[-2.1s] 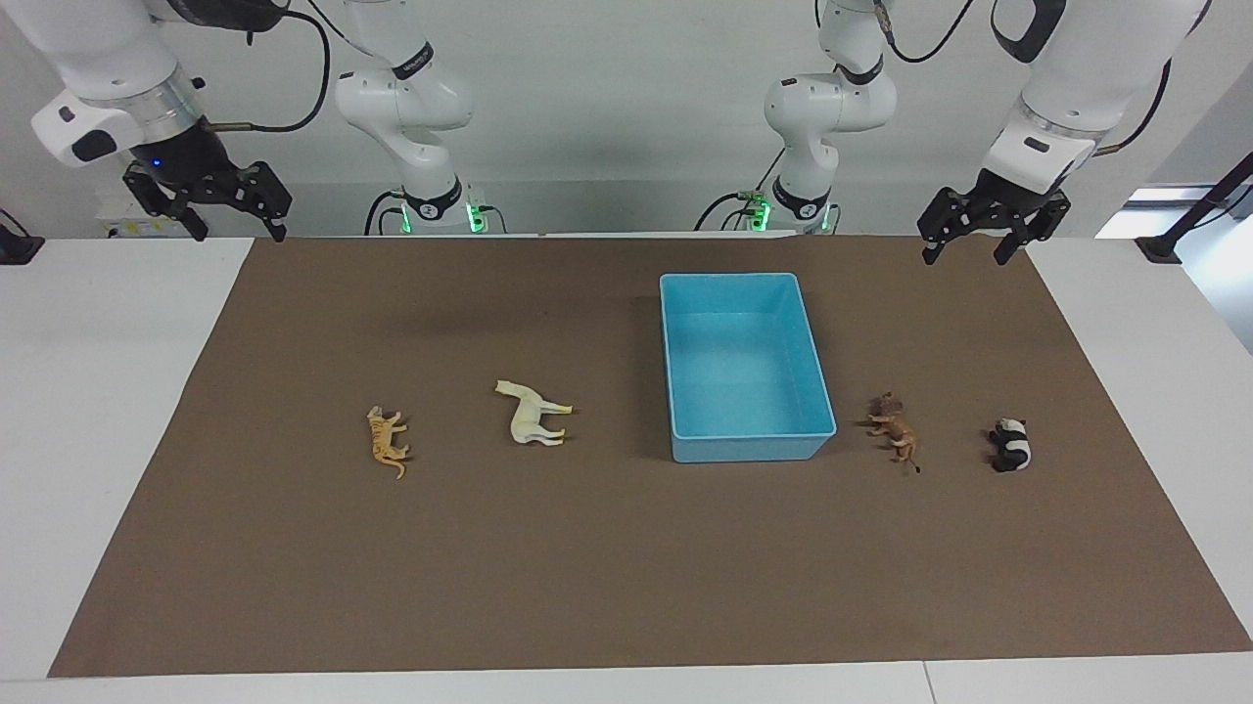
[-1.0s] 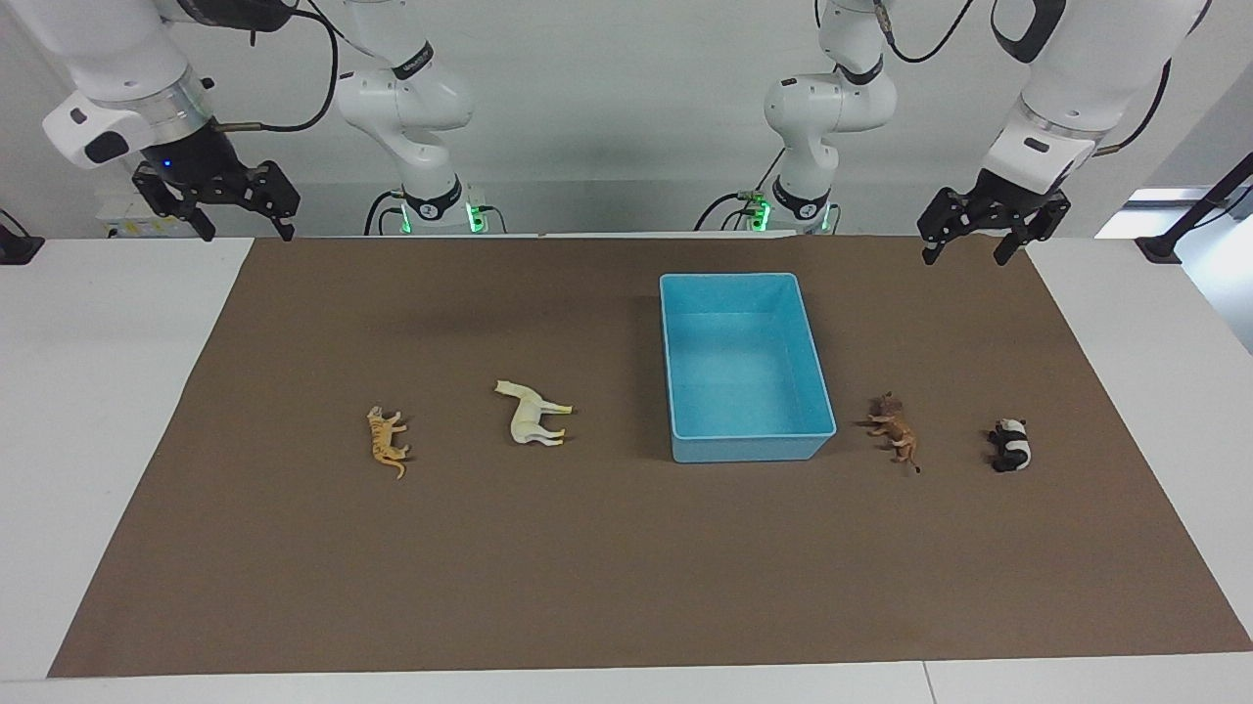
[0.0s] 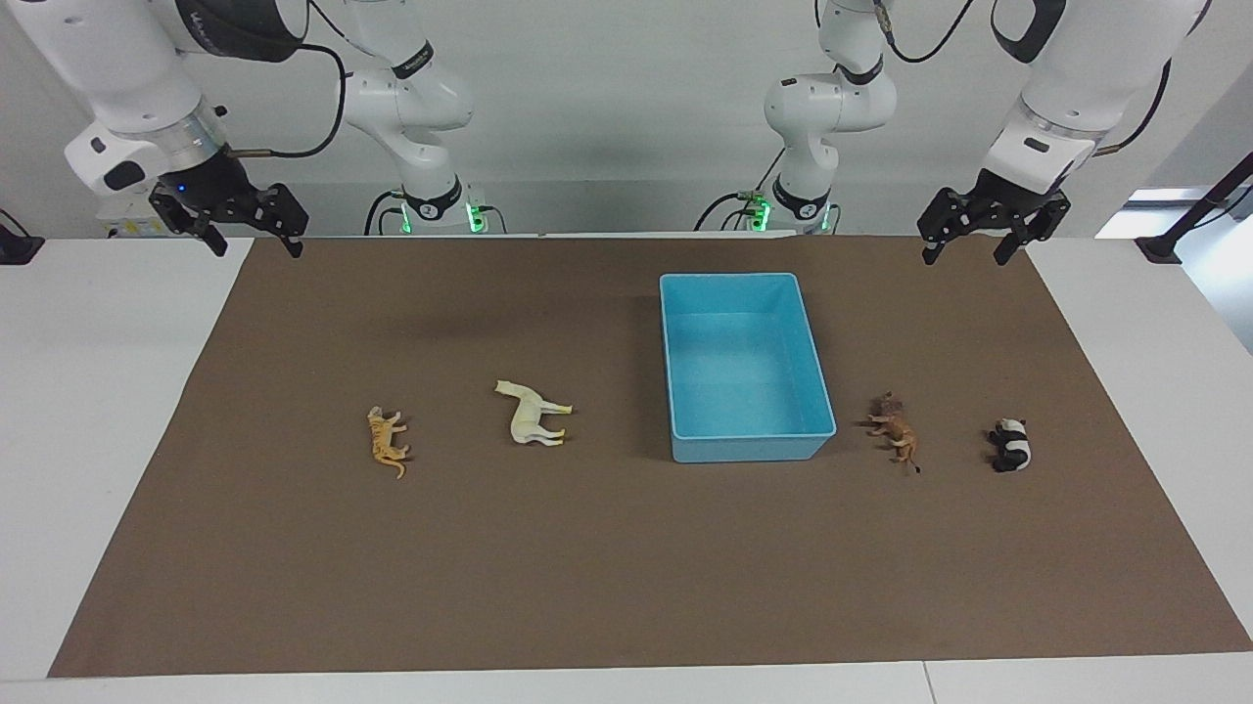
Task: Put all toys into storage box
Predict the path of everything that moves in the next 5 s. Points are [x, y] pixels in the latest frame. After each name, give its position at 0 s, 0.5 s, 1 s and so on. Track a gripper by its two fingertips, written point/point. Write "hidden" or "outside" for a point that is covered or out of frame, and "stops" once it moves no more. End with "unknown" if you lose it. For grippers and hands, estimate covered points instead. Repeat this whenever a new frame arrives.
orange toy tiger: [388, 440] [388, 440] [388, 440] [388, 440] [388, 440] [388, 440] [388, 440] [382, 442] [364, 440] [334, 401] [333, 361]
robot's left gripper: [932, 259]/[998, 257] [932, 259]/[998, 257] [932, 259]/[998, 257] [932, 259]/[998, 257] [932, 259]/[998, 257] [932, 259]/[998, 257] [932, 259]/[998, 257] [931, 259]/[998, 257] [932, 260]/[999, 258] [956, 343]/[1018, 337] [921, 433]/[975, 427]
robot's right gripper: [223, 249]/[293, 251] [291, 320]/[354, 321] [316, 374]/[377, 374] [328, 412]/[388, 406] [349, 430]/[405, 416] [348, 441]/[403, 426] [359, 440]/[404, 427] [365, 439]/[398, 430] [351, 437]/[387, 427] [317, 392]/[359, 382] [320, 354]/[365, 343]

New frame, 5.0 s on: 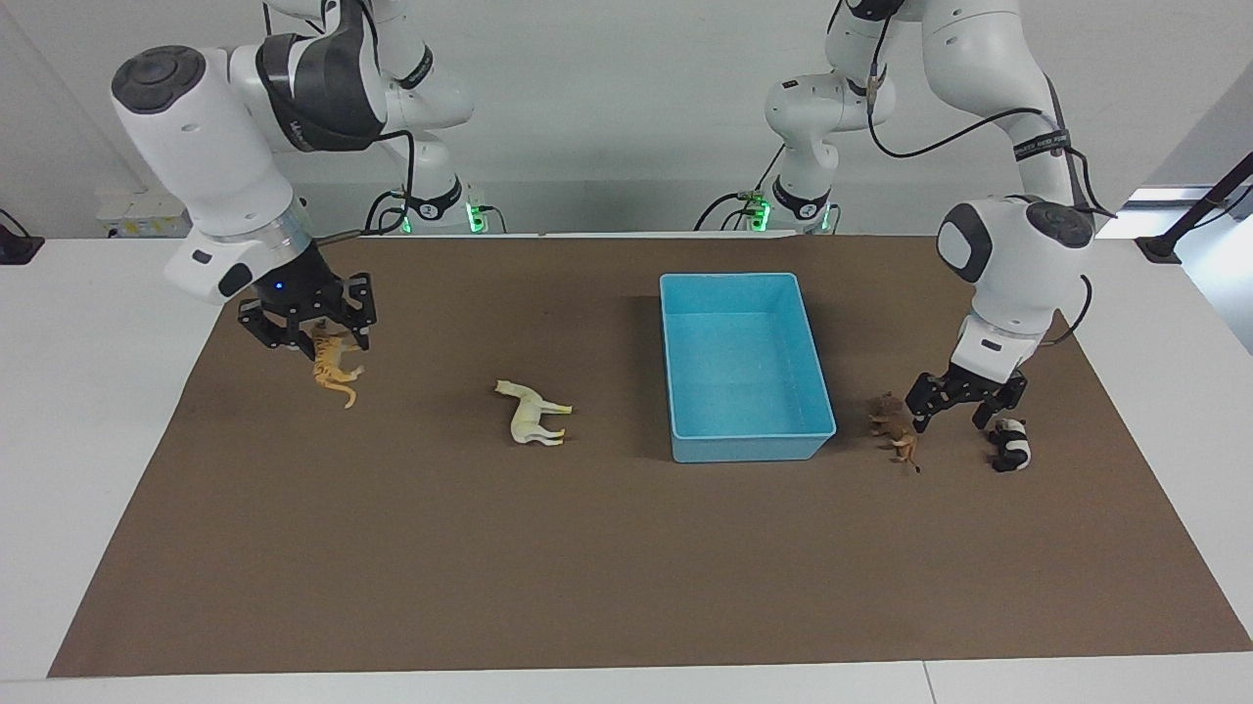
orange toy tiger: [333, 364] [335, 330] [318, 305] [321, 302] [323, 303] [329, 303] [483, 277] [692, 299] [717, 344] [718, 359] [718, 360]
brown toy lion: [895, 428] [899, 428] [901, 430] [865, 395] [785, 383] [776, 406] stops
robot's left gripper: [924, 429]/[979, 424] [892, 439]/[937, 428] [893, 440]/[912, 434] [889, 381]/[907, 375] [777, 377]/[804, 370] [828, 373]/[885, 369] [986, 402]/[1050, 408] [1006, 444]/[1068, 451] [995, 451]/[1055, 457] [995, 452]/[1041, 457] [1008, 452]/[1034, 455]
robot's right gripper: [316, 358]/[361, 348] [314, 313]/[360, 304] [302, 297]/[349, 289] [306, 297]/[353, 290] [305, 298]/[352, 291] [348, 293]/[394, 289] [591, 252]/[631, 254] [703, 309]/[738, 310] [704, 320]/[757, 323] [574, 325]/[636, 340] [493, 378]/[549, 393]

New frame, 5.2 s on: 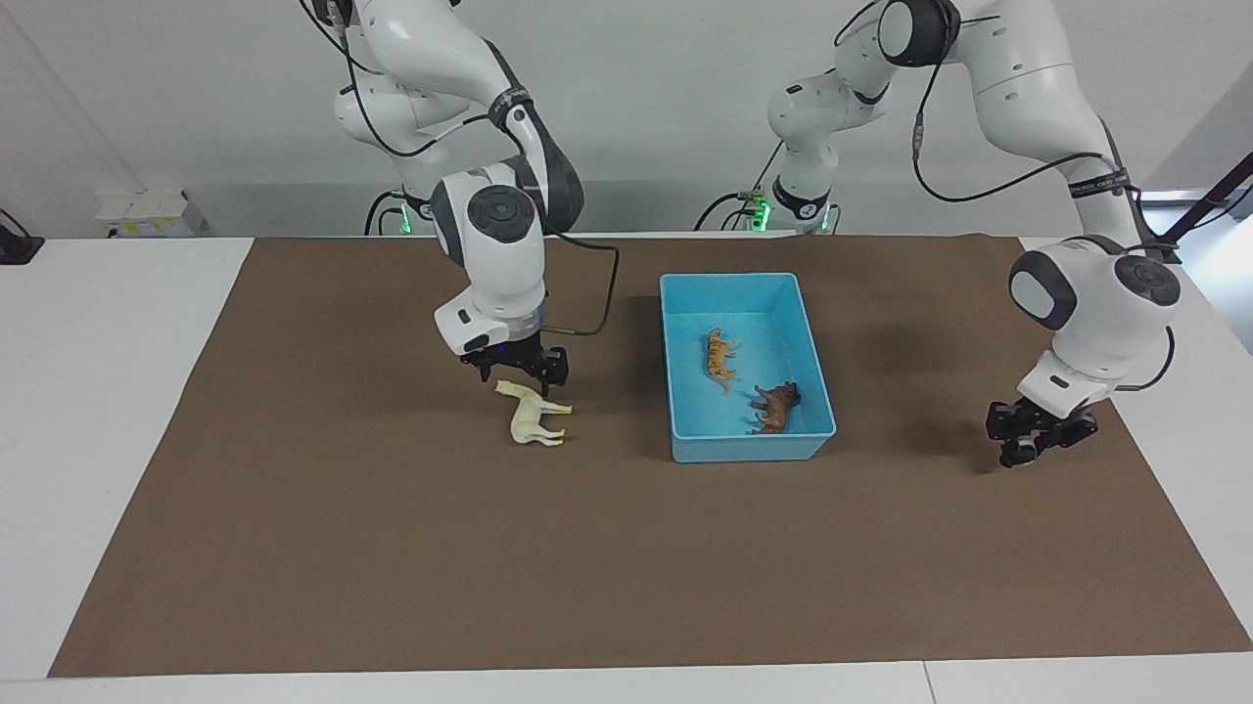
cream toy horse: [531, 415] [531, 415] [525, 419] [521, 423] [523, 427] [526, 429] [571, 398] [659, 343] [742, 346] [729, 393] [720, 405]
black and white toy panda: [1020, 440] [830, 368] [787, 360] [755, 356] stops
robot's left gripper: [999, 436]/[1025, 438] [819, 376]/[843, 372] [751, 367]/[789, 356] [769, 347]/[820, 330] [827, 324]/[881, 308] [922, 325]/[979, 317] [904, 288]/[965, 282] [897, 292]/[959, 288] [907, 291]/[969, 286] [918, 284]/[981, 279] [918, 289]/[980, 284]
robot's right gripper: [479, 381]/[533, 393] [492, 394]/[544, 400] [501, 407]/[553, 408] [505, 413]/[556, 419] [502, 428]/[550, 440] [513, 441]/[546, 449] [554, 426]/[557, 427] [690, 345]/[692, 345] [731, 346]/[755, 348] [699, 314]/[759, 322] [535, 356]/[605, 358]

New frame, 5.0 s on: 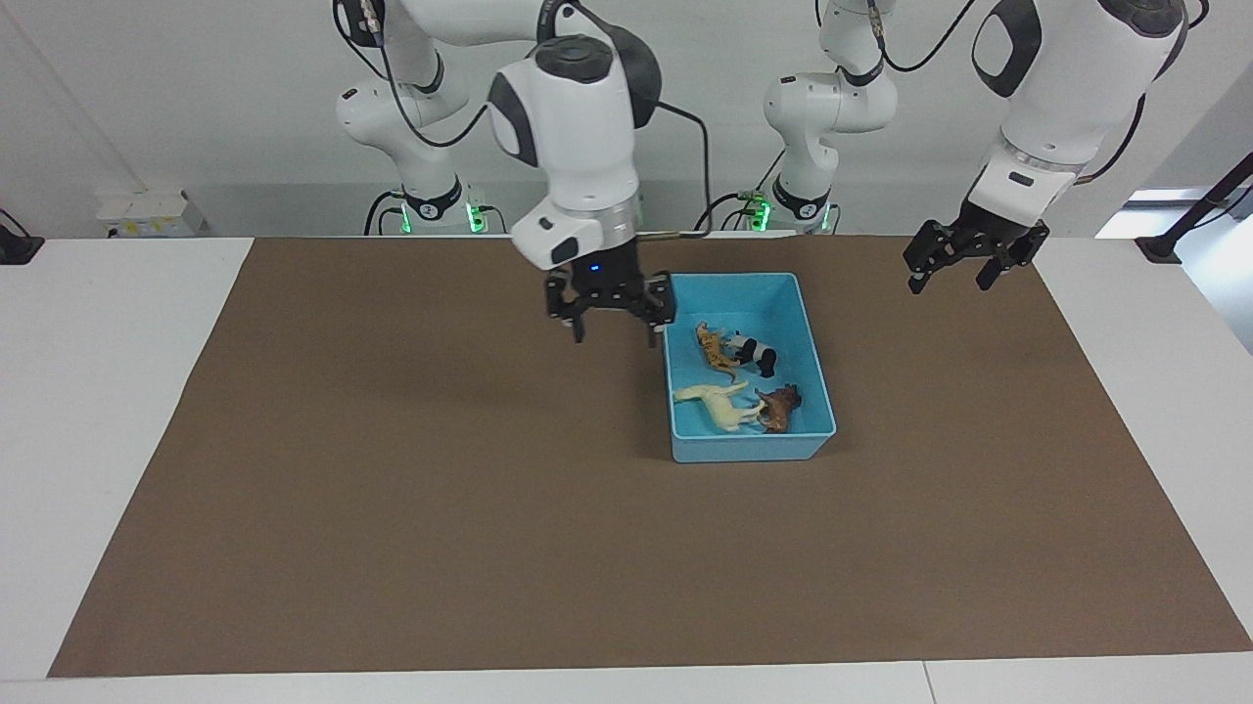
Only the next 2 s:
robot's right gripper: [562, 348]/[630, 352] [304, 404]/[379, 398] [239, 305]/[315, 301] [219, 234]/[293, 231] [214, 234]/[286, 233]

